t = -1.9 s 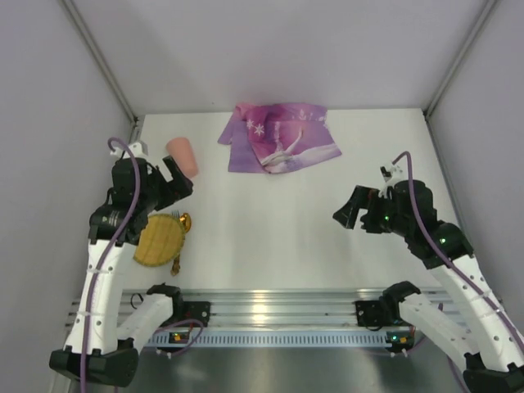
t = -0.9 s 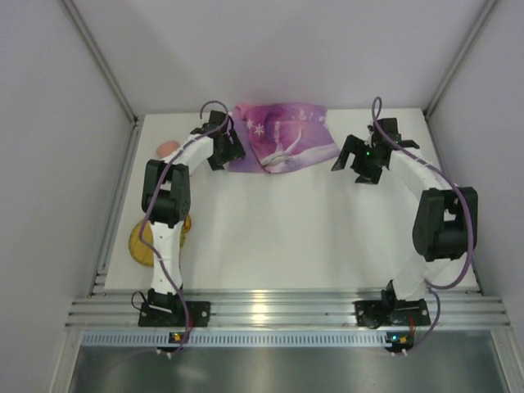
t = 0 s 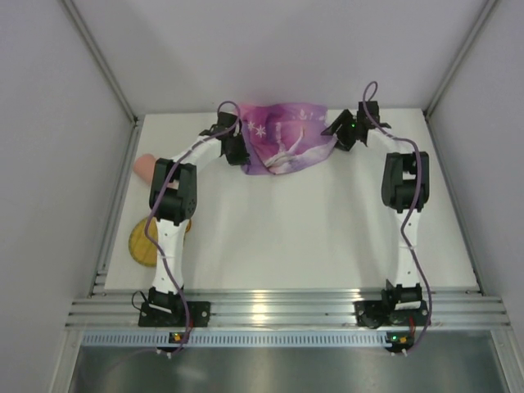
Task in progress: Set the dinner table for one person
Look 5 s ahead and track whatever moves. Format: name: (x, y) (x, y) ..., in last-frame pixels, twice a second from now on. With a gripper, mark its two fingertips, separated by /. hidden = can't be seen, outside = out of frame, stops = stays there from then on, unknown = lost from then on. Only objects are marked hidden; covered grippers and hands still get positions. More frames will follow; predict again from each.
purple printed placemat: (284, 138) (291, 144) (301, 153) (293, 190) (293, 201) stops
pink cup: (151, 171) (139, 181) (127, 192) (117, 208) (105, 222) (105, 222) (107, 220) (113, 217) (114, 214) (112, 218) (112, 218)
robot's left gripper: (249, 163)/(249, 163) (245, 164)/(245, 164) (230, 148)/(230, 148) (216, 215)/(216, 215) (187, 212)/(214, 199) (140, 212)/(164, 192) (117, 228)/(129, 202) (107, 247)/(112, 223) (113, 231)/(115, 207) (122, 235)/(122, 213) (122, 234)/(125, 216)
robot's right gripper: (321, 136)/(330, 146) (342, 152)/(342, 153) (378, 151)/(378, 151) (378, 213)/(379, 213) (374, 209)/(393, 232) (365, 192)/(381, 216) (316, 194)/(338, 211) (309, 206)/(332, 219) (308, 210)/(332, 221) stops

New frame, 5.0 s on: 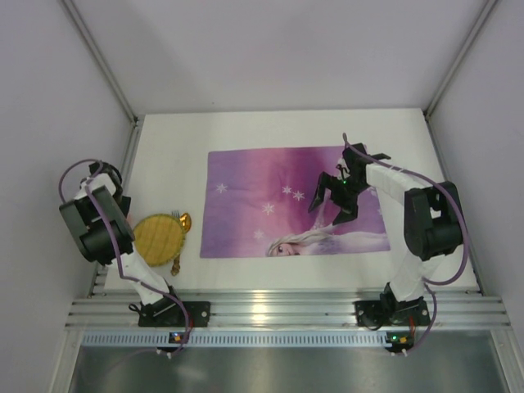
pink cup: (112, 218) (132, 196) (193, 168) (259, 180) (283, 183) (287, 181) (298, 140) (349, 166) (357, 165) stops
robot's left gripper: (122, 234)/(126, 216) (132, 210)/(145, 193) (207, 182)/(222, 174) (268, 204)/(272, 200) (277, 206)/(280, 202) (280, 205)/(283, 202) (258, 177)/(276, 171) (192, 187)/(217, 176) (177, 200)/(204, 189) (158, 210)/(185, 196) (128, 234)/(150, 213)
robot's right gripper: (310, 211)/(333, 223) (313, 196)/(336, 208) (307, 151)/(318, 162) (306, 124)/(302, 135) (288, 153)/(282, 167) (288, 168)/(288, 168) (299, 125)/(299, 125) (342, 152)/(342, 152) (351, 152)/(351, 152) (333, 152)/(356, 158) (323, 142)/(353, 147)

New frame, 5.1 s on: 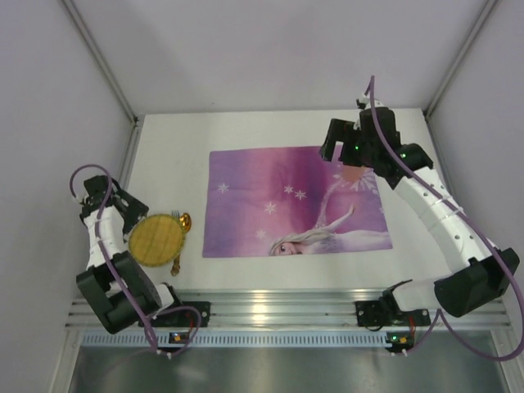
round yellow plate: (157, 240) (149, 239) (152, 236) (155, 208) (161, 189) (161, 189) (161, 189) (162, 188) (168, 183) (186, 169) (239, 148)
robot's left gripper: (126, 240)/(144, 217) (135, 251)/(143, 226) (151, 234)/(159, 212) (155, 195)/(164, 175) (156, 177)/(163, 155) (144, 212)/(151, 189) (150, 231)/(155, 207) (143, 214)/(145, 193) (153, 195)/(153, 194) (161, 180)/(161, 179) (222, 147)/(223, 147)
robot's right gripper: (321, 151)/(351, 155) (322, 168)/(351, 171) (318, 174)/(347, 177) (317, 176)/(346, 179) (319, 180)/(348, 182) (324, 187)/(354, 189) (323, 196)/(352, 197) (319, 200)/(347, 201) (318, 197)/(347, 199) (323, 186)/(351, 189) (343, 172)/(372, 179)

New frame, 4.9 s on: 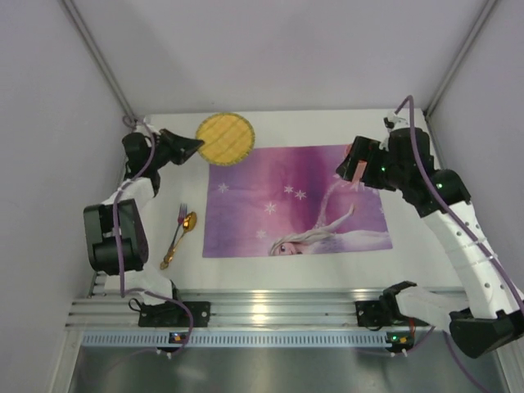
round yellow plate: (225, 139) (296, 182) (288, 191) stops
gold spoon: (179, 238) (179, 238) (179, 238) (179, 238) (179, 238) (180, 237) (183, 231) (214, 182) (312, 195) (333, 199) (334, 200)
iridescent metal fork: (177, 231) (177, 231) (177, 231) (177, 231) (177, 231) (173, 233) (162, 238) hidden (159, 240) stops
robot's left gripper: (202, 142)/(203, 141) (274, 175)/(275, 175) (266, 190)/(271, 186) (215, 189)/(239, 181) (172, 226)/(198, 223) (175, 237)/(190, 236) (180, 234)/(180, 234) (207, 175)/(207, 175) (309, 182)/(309, 182) (334, 197)/(338, 196) (275, 175)/(302, 172)
robot's right gripper: (339, 169)/(368, 176) (350, 192)/(380, 199) (357, 202)/(387, 209) (355, 205)/(386, 211) (349, 213)/(378, 217) (350, 213)/(380, 216) (349, 214)/(379, 218) (350, 209)/(380, 214) (363, 215)/(394, 221) (379, 228)/(412, 235) (374, 229)/(407, 236)

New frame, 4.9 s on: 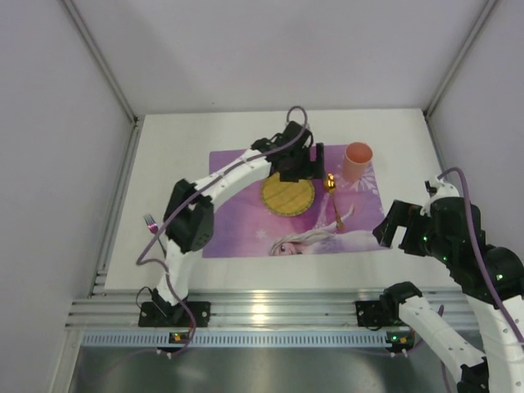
iridescent metal fork: (159, 240) (159, 240) (161, 238) (167, 233) (175, 176) (221, 187) (234, 191) stops
robot's left gripper: (298, 179)/(324, 177) (156, 232)/(181, 219) (155, 246)/(176, 233) (172, 234)/(172, 234) (175, 172)/(175, 172) (232, 187)/(232, 187) (223, 189)/(249, 185) (214, 175)/(245, 173) (190, 189)/(222, 188) (179, 186)/(212, 186) (170, 176)/(199, 172)
robot's right gripper: (376, 229)/(409, 236) (357, 221)/(388, 225) (354, 214)/(385, 218) (355, 213)/(386, 216) (355, 209)/(387, 212) (361, 211)/(393, 216) (371, 221)/(403, 226) (359, 235)/(383, 238) (366, 243)/(387, 249) (358, 229)/(383, 241) (359, 212)/(384, 223)

